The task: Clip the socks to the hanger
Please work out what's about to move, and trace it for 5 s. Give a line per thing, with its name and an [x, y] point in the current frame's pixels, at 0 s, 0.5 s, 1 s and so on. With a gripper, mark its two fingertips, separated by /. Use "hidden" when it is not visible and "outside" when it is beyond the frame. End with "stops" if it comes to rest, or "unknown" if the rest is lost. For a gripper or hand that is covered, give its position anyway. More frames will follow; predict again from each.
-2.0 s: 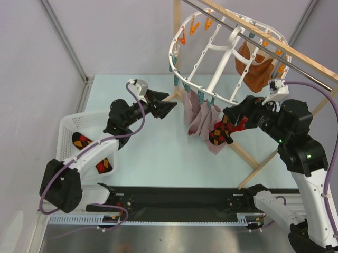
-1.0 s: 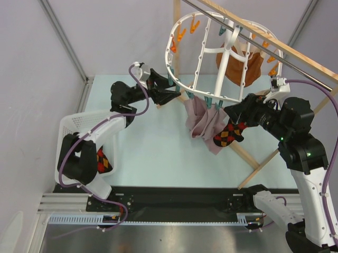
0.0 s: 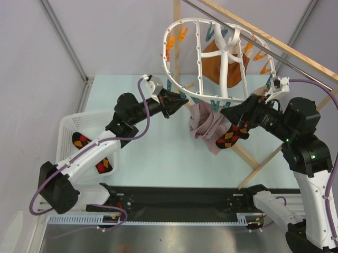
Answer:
white oval clip hanger: [220, 60] [227, 58] [223, 61] [223, 61] [222, 61] [224, 59] [225, 57] [223, 57] [223, 57] [219, 58] [216, 59]
robot's left gripper: [187, 97]/[188, 99] [190, 109]/[192, 111] [187, 110]/[190, 111] [188, 110]/[190, 111] [193, 112]/[198, 116] [177, 107]/[186, 113] [175, 105]/[186, 109] [176, 100]/[190, 104] [181, 99]/[189, 101] [184, 96]/[187, 98] [189, 103]/[191, 104]
robot's right gripper: [222, 110]/[235, 109] [217, 112]/[224, 111] [185, 123]/[194, 121] [184, 121]/[197, 120] [210, 103]/[223, 106] [225, 96]/[238, 102] stops

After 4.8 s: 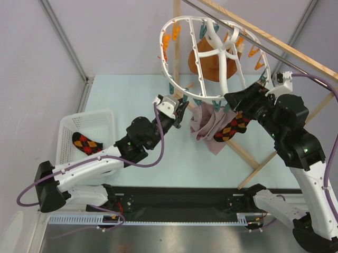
white oval clip hanger: [215, 58] [217, 61] [212, 65] [210, 67] [217, 68] [217, 69] [218, 71] [218, 71] [215, 65] [212, 59] [217, 58]
robot's left gripper: [185, 99]/[188, 101] [188, 105]/[191, 107] [186, 106]/[188, 109] [184, 112]/[186, 114] [184, 116]/[185, 117] [183, 116]/[184, 117] [190, 119]/[190, 120] [195, 121]/[195, 122] [198, 122]/[198, 123] [198, 122]/[198, 122] [171, 116]/[175, 121]
robot's right gripper: [227, 95]/[239, 100] [218, 101]/[231, 103] [211, 110]/[221, 108] [212, 113]/[225, 111] [223, 113]/[241, 110] [218, 125]/[232, 116] [203, 127]/[210, 120] [202, 114]/[208, 113] [193, 112]/[199, 112] [194, 105]/[200, 105] [199, 102]/[207, 103]

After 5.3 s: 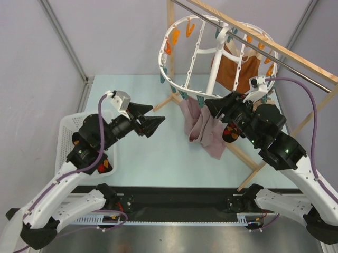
white oval clip hanger: [219, 57] [219, 55] [213, 58] [211, 60] [212, 60] [213, 60] [213, 60] [214, 59] [211, 60] [200, 60] [212, 63]
robot's left gripper: [153, 106]/[165, 116] [159, 99]/[167, 109] [171, 94]/[176, 106] [179, 99]/[178, 112] [188, 104]/[187, 116] [188, 106]/[187, 113] [187, 105]/[186, 109] [187, 104]/[185, 109] [186, 105]/[185, 107] [180, 109]/[180, 111] [189, 114]/[189, 115]
robot's right gripper: [207, 100]/[216, 101] [221, 96]/[231, 98] [221, 97]/[230, 99] [220, 97]/[229, 99] [220, 98]/[229, 100] [220, 98]/[229, 101] [220, 99]/[229, 101] [220, 99]/[229, 101] [220, 99]/[229, 101] [220, 100]/[229, 102] [221, 102]/[232, 105]

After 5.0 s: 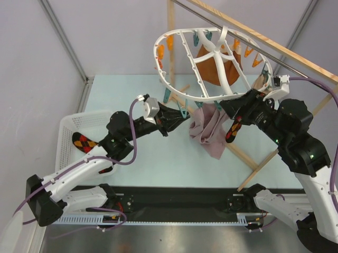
white oval clip hanger: [213, 64] [208, 62] [210, 62] [210, 62] [210, 61] [211, 61] [210, 60] stops
robot's left gripper: [189, 113]/[190, 115] [190, 108]/[194, 119] [197, 111]/[201, 124] [198, 113]/[201, 125] [194, 111]/[197, 116] [191, 110]/[195, 115] [191, 111]/[194, 116] [191, 111]/[194, 116] [190, 110]/[195, 118] [176, 110]/[182, 119] [107, 112]/[122, 109]
robot's right gripper: [222, 102]/[233, 105] [221, 105]/[232, 107] [220, 106]/[231, 108] [220, 106]/[231, 108] [205, 113]/[215, 113] [184, 112]/[198, 110] [180, 107]/[193, 105] [178, 107]/[189, 105] [184, 104]/[185, 104] [185, 103]/[186, 103] [189, 104]/[189, 104]

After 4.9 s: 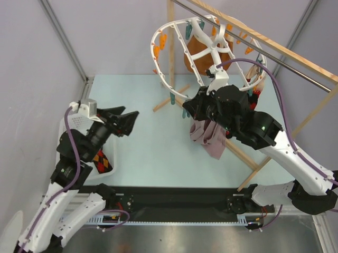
black, red and orange argyle sock: [93, 151] [93, 151] [94, 152] [96, 151] [102, 134] [102, 120] [94, 129] [91, 133] [90, 134] [91, 132] [110, 123]
robot's left gripper: [126, 106]/[138, 110] [81, 132]/[91, 120] [91, 143]/[97, 133] [100, 147]/[100, 147] [96, 120]/[96, 120] [99, 107]/[99, 107] [82, 123]/[90, 113] [86, 125]/[95, 119] [87, 146]/[93, 137] [92, 140]/[92, 140] [110, 120]/[110, 120]

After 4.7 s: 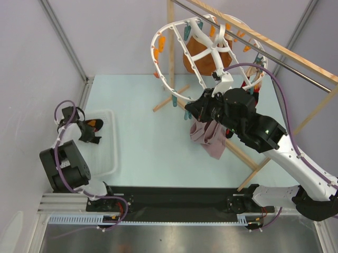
black, red and orange argyle sock: [91, 131] [119, 118] [147, 116] [169, 125] [173, 130] [177, 123] [178, 126] [178, 126] [178, 125] [182, 125] [180, 124]
robot's left gripper: [93, 137]/[93, 137] [125, 112]/[125, 112] [153, 106]/[153, 106] [172, 118]/[172, 118] [176, 114]/[176, 114] [179, 113]/[179, 113] [180, 112]/[180, 112] [181, 112]/[181, 112] [181, 111]/[181, 111] [178, 120]/[178, 109] [166, 130]/[172, 121]
robot's right gripper: [189, 106]/[189, 106] [189, 106]/[189, 106] [188, 105]/[188, 105] [186, 105]/[187, 105] [186, 105]/[186, 105] [186, 105]/[186, 105] [186, 105]/[186, 105] [186, 105]/[187, 105] [182, 106]/[189, 105] [182, 109]/[198, 107] [198, 130]/[214, 123]

